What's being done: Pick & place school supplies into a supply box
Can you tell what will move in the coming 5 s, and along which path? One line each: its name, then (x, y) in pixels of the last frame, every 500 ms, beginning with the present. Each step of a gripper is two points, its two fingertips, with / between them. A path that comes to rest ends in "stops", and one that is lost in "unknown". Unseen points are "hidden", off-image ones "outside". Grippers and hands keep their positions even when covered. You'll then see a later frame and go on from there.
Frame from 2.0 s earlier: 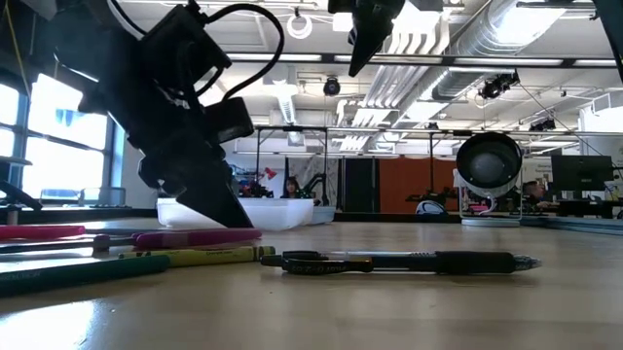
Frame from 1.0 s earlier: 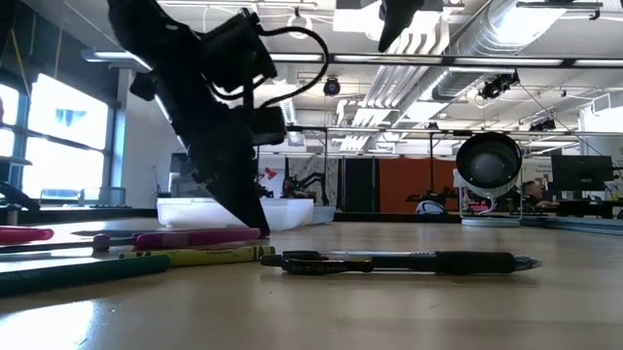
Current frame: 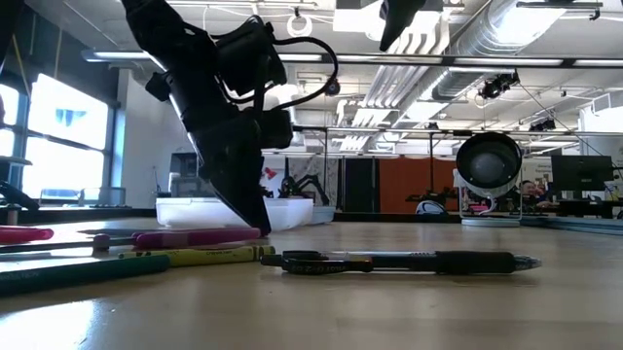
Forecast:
dark slim pen: (156, 233) (156, 233) (148, 233) (142, 233) (142, 233) (142, 233) (142, 233) (142, 233) (143, 233) (148, 231) (160, 225)
robot's left gripper: (262, 238)/(264, 236) (260, 258)/(260, 258) (252, 259)/(251, 259) (225, 202)/(223, 201) (109, 203)/(100, 205) (136, 227)/(132, 233) (183, 184)/(185, 182) (188, 211)/(191, 209) (198, 234)/(205, 235) (197, 264)/(203, 267) (205, 256)/(206, 257)

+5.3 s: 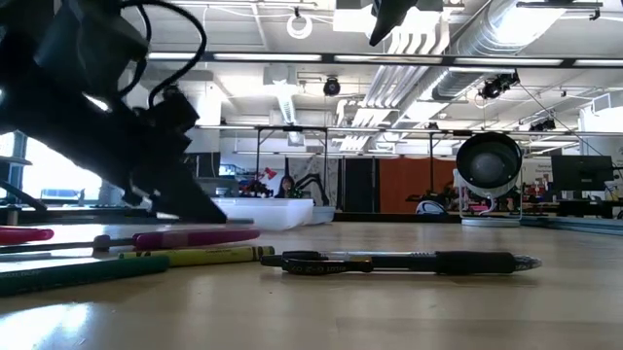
black retractable pen: (401, 262) (401, 262) (401, 262) (401, 262) (401, 262) (401, 262) (401, 262) (401, 262) (356, 232) (299, 193) (252, 171)
dark slim pen: (167, 221) (189, 162) (214, 172) hidden hidden hidden hidden hidden hidden hidden hidden
robot's left gripper: (217, 226)/(219, 226) (258, 172)/(259, 172) (257, 198)/(258, 198) (264, 214)/(267, 216) (287, 186)/(290, 185) (308, 150)/(311, 146) (309, 135)/(316, 126) (319, 123)/(325, 113) (304, 44)/(312, 28) outside outside
robot's right gripper: (371, 43)/(371, 44) (370, 42)/(370, 43) (370, 42)/(370, 43) (365, 19)/(365, 20) (384, 118)/(383, 119) (412, 157)/(393, 162) (475, 196)/(436, 193) (427, 340)/(408, 319) (367, 232)/(367, 231) (298, 123)/(299, 123) (247, 182)/(249, 181)

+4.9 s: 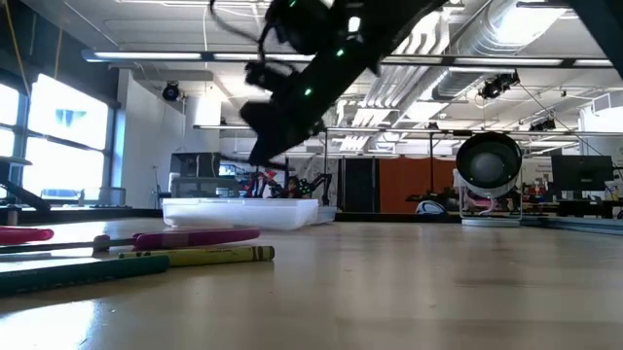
black retractable pen: (253, 162) (249, 206) hidden hidden hidden hidden hidden hidden hidden hidden hidden
yellow crayon: (195, 257) (195, 257) (195, 257) (195, 257) (195, 257) (195, 257) (215, 191) (256, 134) (273, 186) (270, 192) hidden
robot's right gripper: (249, 163)/(250, 163) (244, 194)/(249, 191) (229, 122)/(233, 119) (231, 92)/(224, 103) (209, 206)/(207, 204) (203, 306)/(204, 290) (202, 265)/(202, 264) (254, 111)/(255, 111) (264, 187)/(265, 187) (232, 162)/(240, 165) (164, 89)/(155, 96)

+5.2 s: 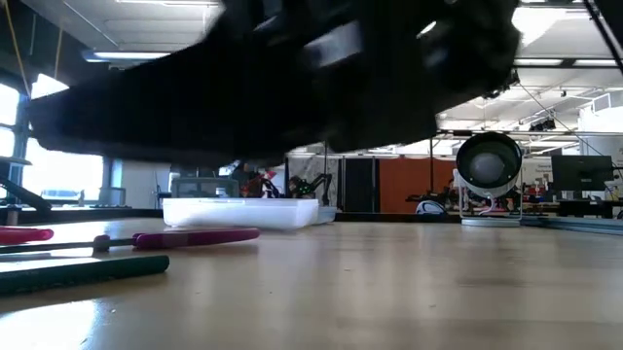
green marker: (78, 275) (78, 275) (113, 257) (172, 226) (232, 195) hidden hidden hidden hidden hidden hidden
purple-handled scissors: (130, 241) (130, 241) (130, 241) (129, 241) (129, 241) (128, 241) (128, 241) (126, 241) (129, 231) (192, 189) (255, 147)
pink marker: (21, 234) (21, 234) (21, 234) (21, 234) (21, 234) (21, 234) (21, 234) (21, 234) (23, 233) (33, 230) (43, 227)
robot's right gripper: (25, 113)/(36, 126) (12, 329)/(15, 297) (74, 279)/(74, 277) (173, 98)/(173, 98) (243, 171)/(244, 171) (255, 192)/(257, 192) (214, 189)/(215, 189) (222, 219)/(219, 212) (217, 275)/(215, 269) (230, 183)/(230, 183) (259, 145)/(260, 144)

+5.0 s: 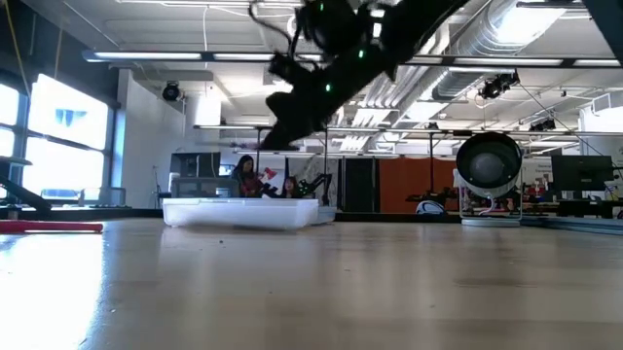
purple-handled scissors: (255, 147) (256, 196) (252, 201) (256, 203) (259, 206) (263, 209) hidden hidden hidden hidden hidden
robot's right gripper: (259, 145)/(260, 144) (259, 193)/(260, 193) (251, 190)/(256, 189) (262, 191)/(268, 189) (265, 201)/(270, 199) (284, 222)/(288, 219) (303, 208)/(305, 206) (230, 156)/(234, 157) (145, 78)/(151, 85) (152, 95)/(159, 100) (166, 121)/(173, 124)

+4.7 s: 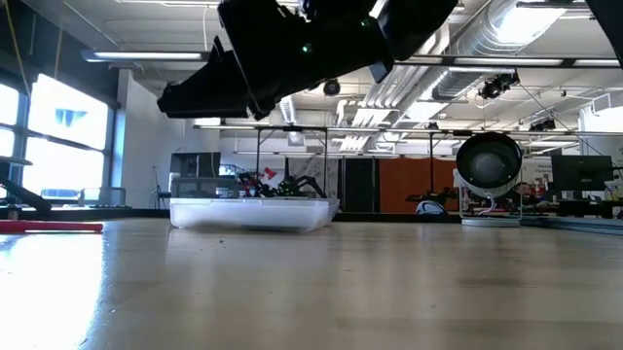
pink marker: (43, 227) (43, 227) (43, 227) (43, 227) (63, 224) (84, 220) (108, 223) (134, 229) (153, 218) (164, 183) (207, 82)
robot's left gripper: outside (23, 49)/(19, 40) outside (23, 204)/(19, 212) (37, 232)/(35, 238) (66, 228)/(66, 229) (156, 202)/(156, 202) (209, 143)/(212, 140) (218, 34)/(219, 32) (206, 38)/(209, 35) (203, 39)/(204, 38)
robot's right gripper: (158, 101)/(165, 105) (167, 127)/(174, 129) (152, 109)/(159, 114) (150, 104)/(157, 110) (154, 113)/(161, 119) (154, 113)/(160, 118) (205, 137)/(207, 142) (207, 116)/(211, 116) (163, 204)/(178, 203) (184, 269)/(193, 265) (236, 101)/(237, 101)

